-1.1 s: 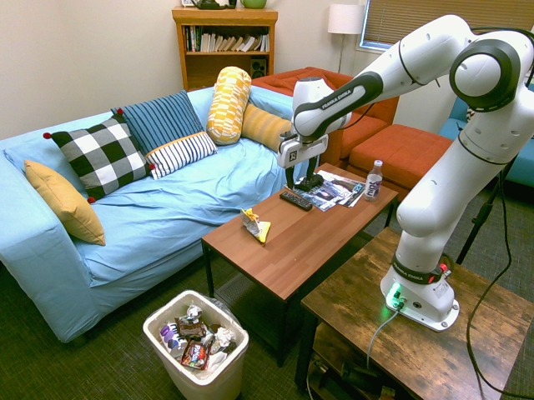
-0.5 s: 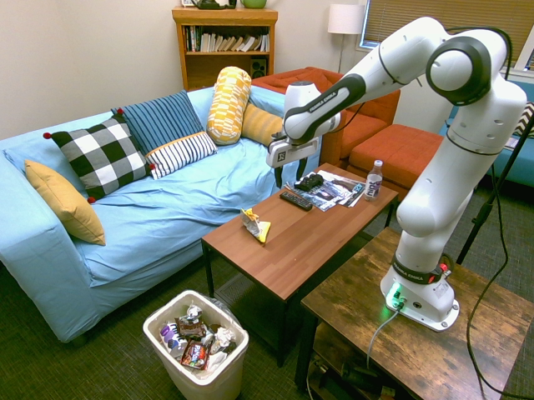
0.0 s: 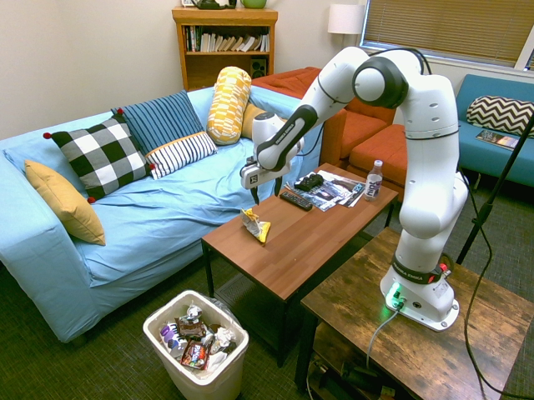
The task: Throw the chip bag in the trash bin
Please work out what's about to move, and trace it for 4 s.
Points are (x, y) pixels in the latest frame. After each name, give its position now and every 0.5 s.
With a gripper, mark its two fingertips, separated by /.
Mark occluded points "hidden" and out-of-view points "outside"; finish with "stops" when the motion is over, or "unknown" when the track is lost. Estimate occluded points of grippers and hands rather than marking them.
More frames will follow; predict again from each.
yellow chip bag: (255, 226) (255, 226) (255, 226) (256, 226) (257, 226) (257, 225) (246, 237) (225, 261) (205, 285)
robot gripper: (258, 204)/(276, 196) (255, 214)/(273, 205) (252, 224)/(270, 214) (252, 228)/(268, 219) (255, 228)/(266, 221) (257, 227)/(263, 223) (247, 240)/(250, 237) (225, 267)/(229, 264) (204, 294)/(208, 290)

